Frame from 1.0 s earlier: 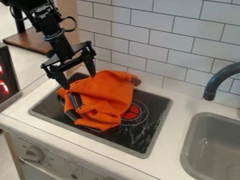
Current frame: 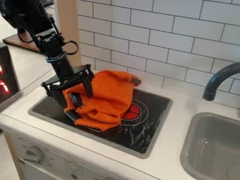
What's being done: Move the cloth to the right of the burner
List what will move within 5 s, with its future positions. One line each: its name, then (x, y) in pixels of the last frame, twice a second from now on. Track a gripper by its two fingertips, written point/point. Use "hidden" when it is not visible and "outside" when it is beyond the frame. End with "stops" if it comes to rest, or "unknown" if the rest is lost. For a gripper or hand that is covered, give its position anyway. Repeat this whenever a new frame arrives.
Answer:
orange cloth: (101, 99) (101, 99) (101, 100) (101, 99) (103, 97) (108, 94) (122, 97) (131, 88) (135, 94) (135, 96) (135, 98)
black robot gripper: (65, 108)/(91, 97) (67, 113)/(86, 105) (72, 113)/(82, 109) (76, 109)/(83, 105) (81, 98)/(89, 94) (94, 86)/(101, 82) (125, 89)/(132, 85) (139, 75)/(146, 71) (141, 82)/(147, 78) (136, 92)/(149, 84) (131, 102)/(150, 89)

